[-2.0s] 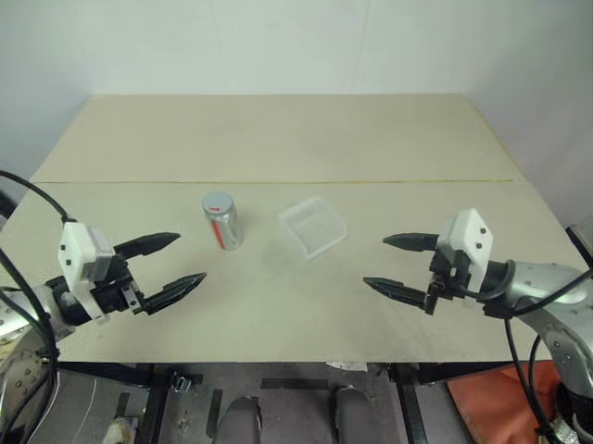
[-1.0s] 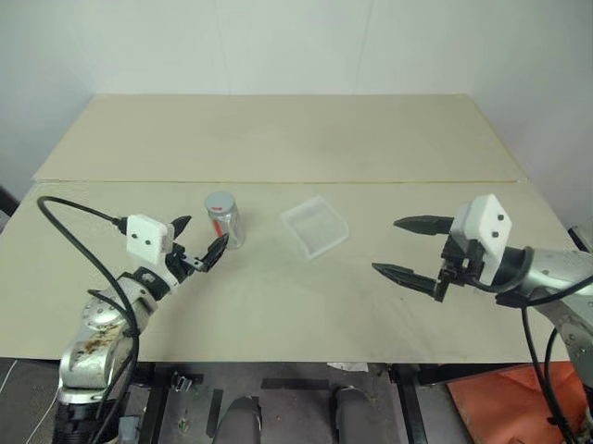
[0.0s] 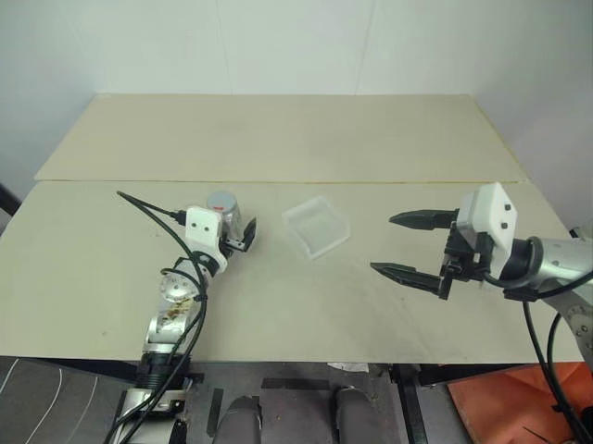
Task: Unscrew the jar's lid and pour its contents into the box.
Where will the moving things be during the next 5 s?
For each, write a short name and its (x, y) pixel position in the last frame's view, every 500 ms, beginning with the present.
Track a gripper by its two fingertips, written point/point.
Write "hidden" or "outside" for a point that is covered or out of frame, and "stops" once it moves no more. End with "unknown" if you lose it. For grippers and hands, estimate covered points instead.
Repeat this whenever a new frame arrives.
silver jar with red stripe: (225, 223) (231, 221) (252, 199) (291, 211) (294, 215) (281, 228) (272, 231) (273, 220) (281, 212) (276, 212) (247, 225)
gray lid with red mark: (220, 203) (226, 202) (246, 176) (288, 185) (292, 188) (278, 202) (268, 206) (269, 196) (278, 188) (272, 187) (239, 198)
left gripper: (214, 208)/(256, 217) (215, 208)/(245, 213) (246, 187)/(273, 200) (298, 198)/(309, 222) (302, 201)/(314, 226) (293, 217)/(300, 244) (284, 220)/(290, 248) (285, 208)/(293, 234) (292, 200)/(301, 224) (287, 200)/(296, 224) (260, 213)/(269, 239)
right gripper: (388, 219)/(370, 264) (387, 217)/(370, 264) (358, 184)/(338, 233) (308, 156)/(282, 198) (290, 167)/(269, 200) (264, 183)/(260, 221) (264, 186)/(268, 229) (285, 166)/(275, 214) (279, 152)/(254, 196) (268, 160)/(244, 200) (309, 150)/(284, 184)

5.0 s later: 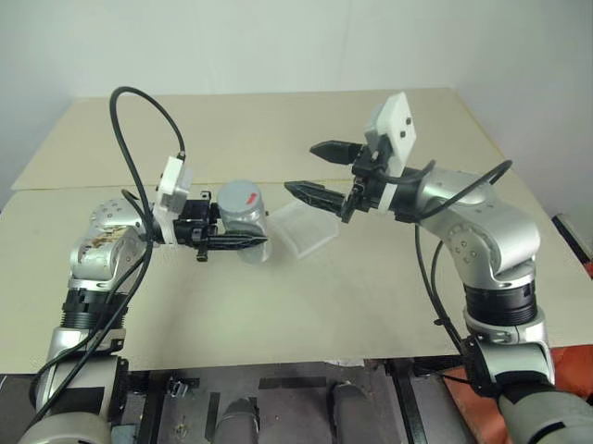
silver jar with red stripe: (247, 225) (260, 220) (268, 216) (257, 221) (257, 222) (264, 219) (265, 218) (261, 220) (261, 221) (266, 224) (266, 226)
gray lid with red mark: (239, 198) (254, 195) (263, 191) (252, 195) (251, 196) (259, 192) (261, 191) (257, 193) (257, 195) (262, 200) (261, 203)
left gripper: (260, 213)/(269, 239) (272, 208)/(281, 233) (280, 205)/(289, 230) (269, 210)/(277, 235) (269, 211)/(277, 236) (276, 207)/(285, 233) (277, 207)/(286, 232) (272, 208)/(281, 233) (273, 209)/(282, 234) (277, 213)/(286, 239) (278, 216)/(286, 241)
right gripper: (309, 150)/(284, 184) (291, 151)/(266, 194) (258, 162)/(233, 203) (274, 169)/(249, 210) (302, 154)/(274, 191) (261, 160)/(236, 203) (268, 158)/(243, 198) (307, 158)/(281, 194) (306, 174)/(282, 214) (266, 177)/(242, 217) (256, 181)/(236, 213)

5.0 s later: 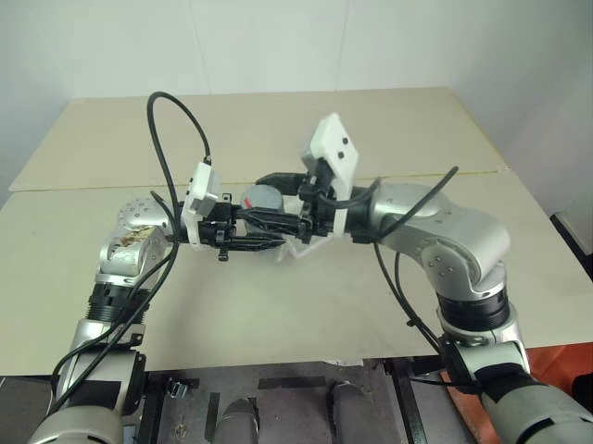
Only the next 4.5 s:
silver jar with red stripe: (266, 226) (259, 234) (245, 203) (250, 175) (291, 139) (321, 167) (267, 130) (236, 183) (233, 208) (230, 211)
gray lid with red mark: (261, 203) (296, 147) (393, 218) (397, 241) (402, 241) (411, 243) (411, 243) (393, 239) stops
small brown pellet: hidden hidden hidden hidden hidden (314, 245) (314, 245) (300, 244) stops
left gripper: (278, 216)/(286, 241) (270, 224)/(278, 250) (254, 191)/(267, 214) (244, 164)/(271, 182) (299, 135)/(310, 128) (329, 170)/(341, 165) (262, 130)/(277, 111) (222, 173)/(252, 183) (219, 197)/(248, 205) (213, 223)/(244, 241)
right gripper: (256, 181)/(236, 213) (284, 134)/(269, 150) (397, 197)/(372, 213) (397, 216)/(370, 229) (372, 197)/(347, 219) (363, 191)/(336, 215) (366, 191)/(339, 214) (368, 185)/(340, 212) (363, 194)/(335, 223) (356, 201)/(330, 231)

